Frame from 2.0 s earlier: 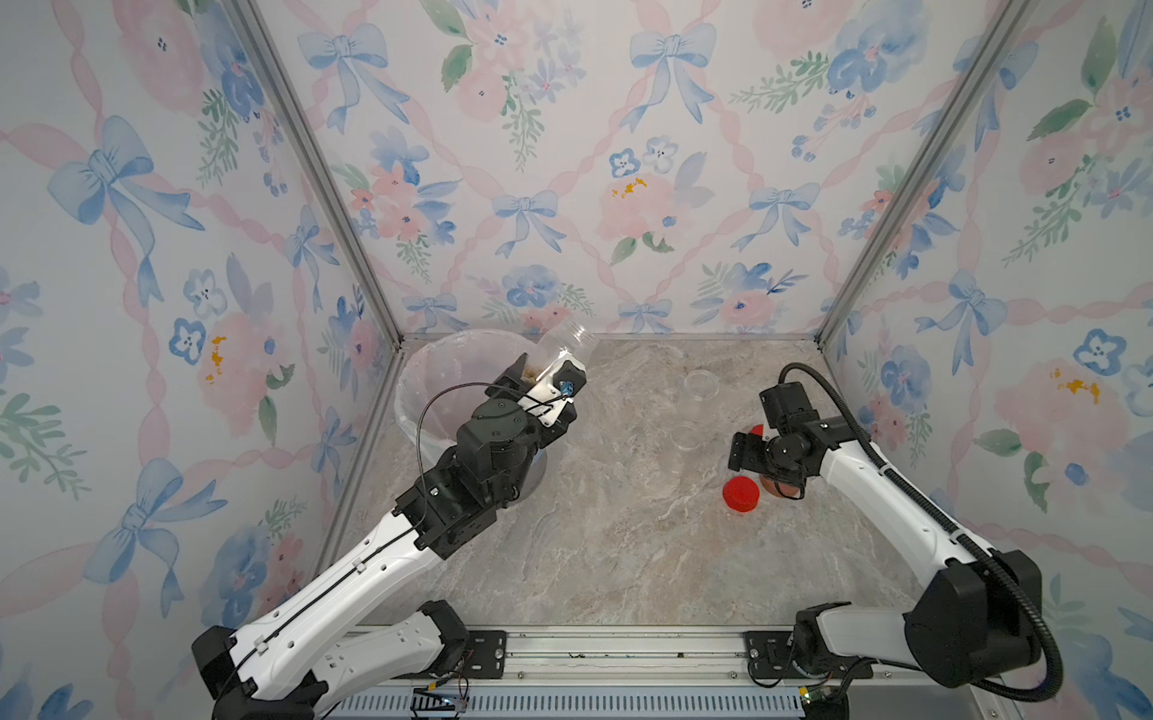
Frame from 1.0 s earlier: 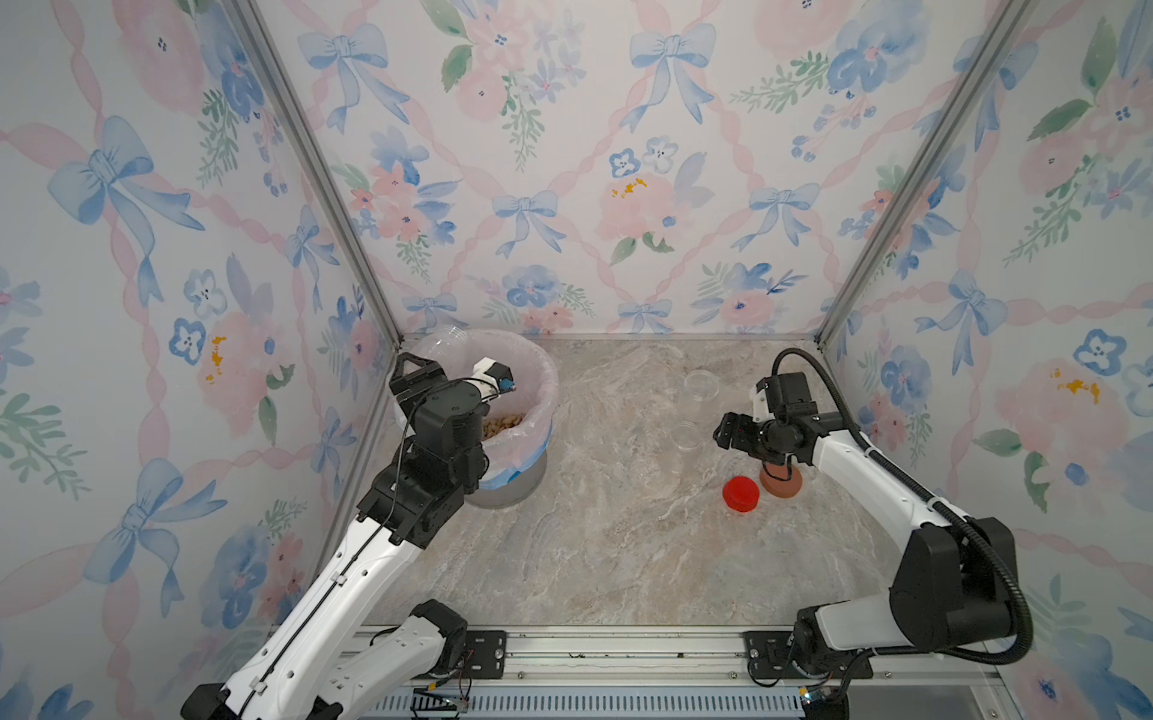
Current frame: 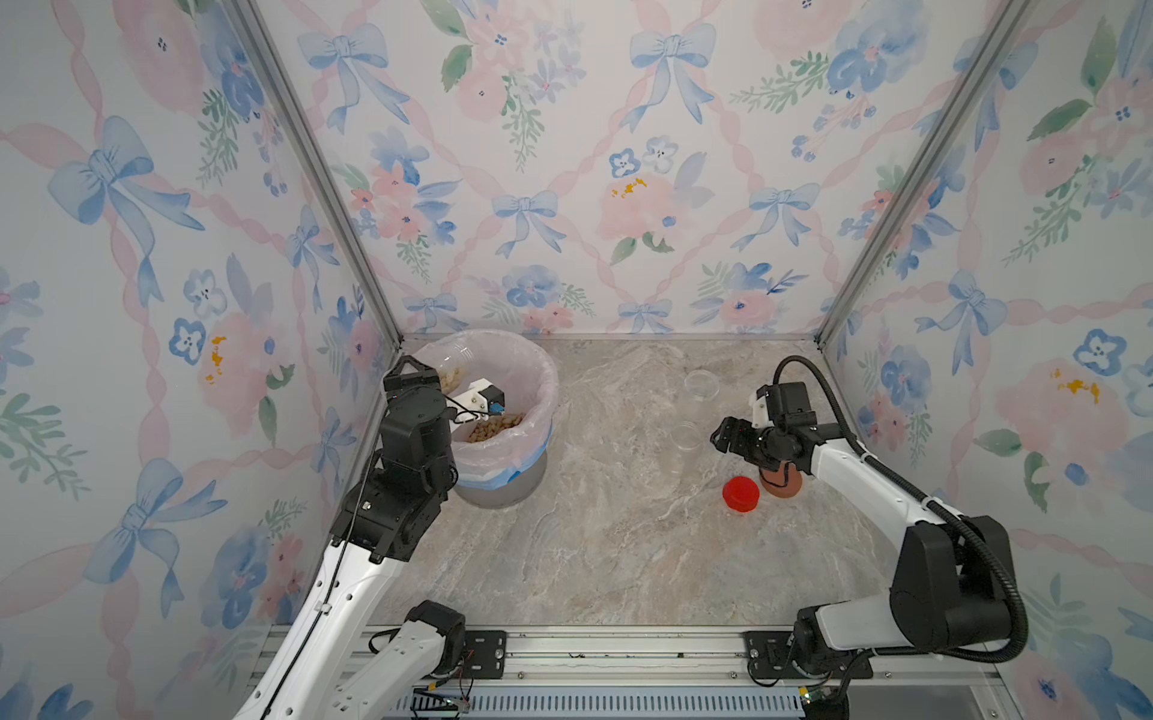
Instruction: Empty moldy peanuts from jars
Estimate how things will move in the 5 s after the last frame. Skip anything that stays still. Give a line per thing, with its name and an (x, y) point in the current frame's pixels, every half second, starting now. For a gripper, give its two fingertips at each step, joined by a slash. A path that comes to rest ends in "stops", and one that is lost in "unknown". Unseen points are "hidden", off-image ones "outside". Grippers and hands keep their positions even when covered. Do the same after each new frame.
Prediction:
clear plastic jar: (445, 374) (453, 379) (462, 384) (464, 385) (461, 384) (459, 383) (468, 383) (485, 347) (648, 371) (659, 369) (658, 375)
robot's left gripper: (409, 359)/(417, 397) (413, 383)/(419, 420) (431, 372)/(434, 411) (424, 379)/(428, 417) (425, 376)/(431, 415) (426, 369)/(431, 408) (430, 370)/(432, 410) (456, 327)/(478, 368) (620, 362)/(636, 403) (633, 364)/(657, 401) (636, 376)/(660, 412)
robot's right gripper: (713, 438)/(745, 452) (704, 432)/(736, 445) (690, 427)/(723, 439) (687, 418)/(719, 429) (683, 417)/(715, 427) (679, 414)/(711, 423) (674, 411)/(706, 420) (653, 396)/(680, 403) (695, 386)/(713, 390) (683, 394)/(698, 400) (660, 385)/(676, 389)

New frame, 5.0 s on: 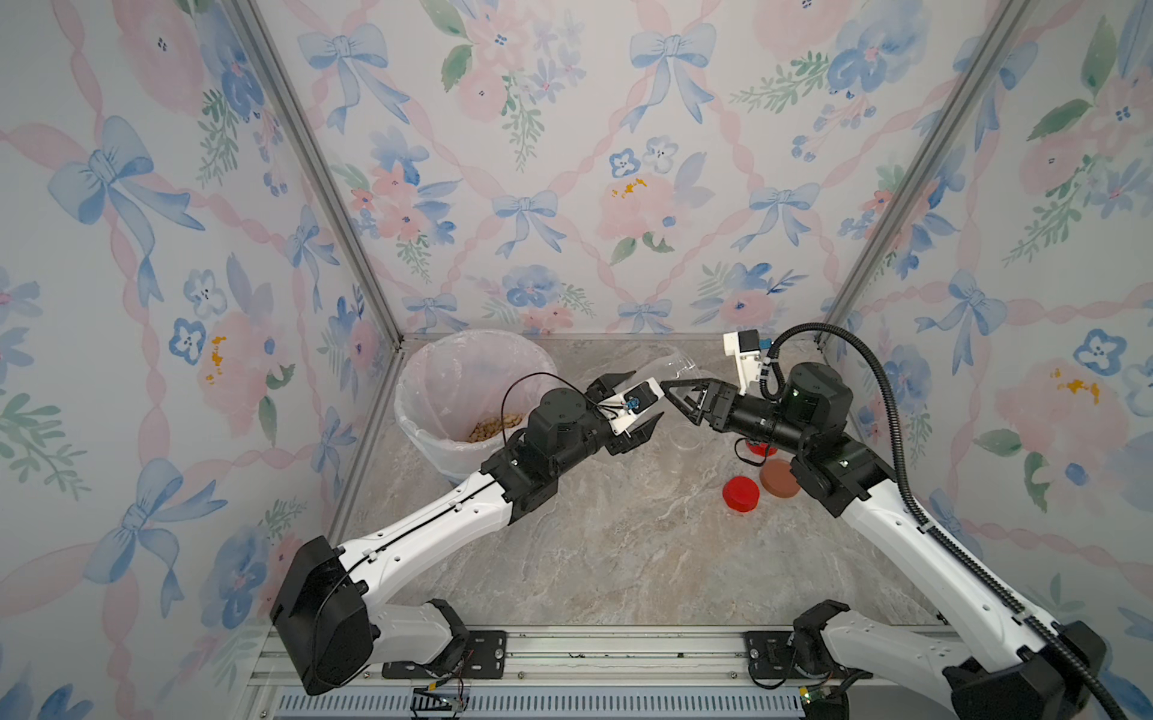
clear plastic jar: (658, 374) (659, 377) (659, 383) (654, 406) (630, 437) (612, 459) hidden hidden hidden hidden hidden
robot's left gripper: (635, 375)/(659, 411) (640, 379)/(665, 415) (642, 381)/(667, 417) (638, 400)/(663, 453) (626, 413)/(652, 471) (602, 445)/(632, 499) (565, 451)/(606, 488) (548, 461)/(593, 489) (528, 469)/(576, 489) (525, 469)/(573, 487) (519, 467)/(566, 483)
robot's right gripper: (661, 387)/(677, 391) (648, 382)/(665, 386) (647, 382)/(665, 383) (642, 401)/(664, 397) (638, 406)/(666, 400) (599, 444)/(627, 429) (585, 451)/(613, 436) (591, 452)/(618, 438) (591, 452)/(619, 438) (589, 464)/(626, 444) (589, 470)/(626, 449)

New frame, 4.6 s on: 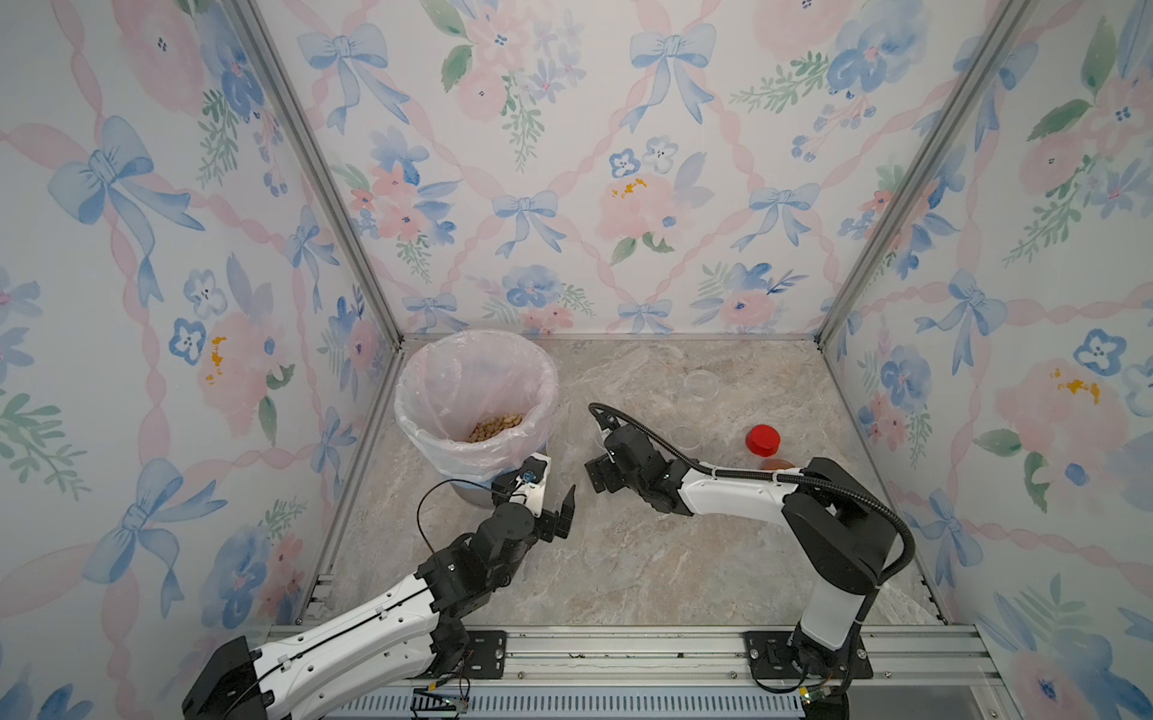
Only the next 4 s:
bin with plastic liner: (477, 414) (468, 403) (456, 389) (444, 381) stops
robot's left gripper: (525, 469)/(573, 487) (514, 463)/(563, 477) (485, 445)/(534, 450) (461, 434)/(510, 432) (441, 435)/(489, 431) stops
robot's right gripper: (589, 464)/(626, 444) (590, 468)/(628, 448) (599, 462)/(638, 441) (634, 436)/(679, 418) (778, 429)/(831, 441) (771, 436)/(821, 445) (753, 436)/(800, 443) stops

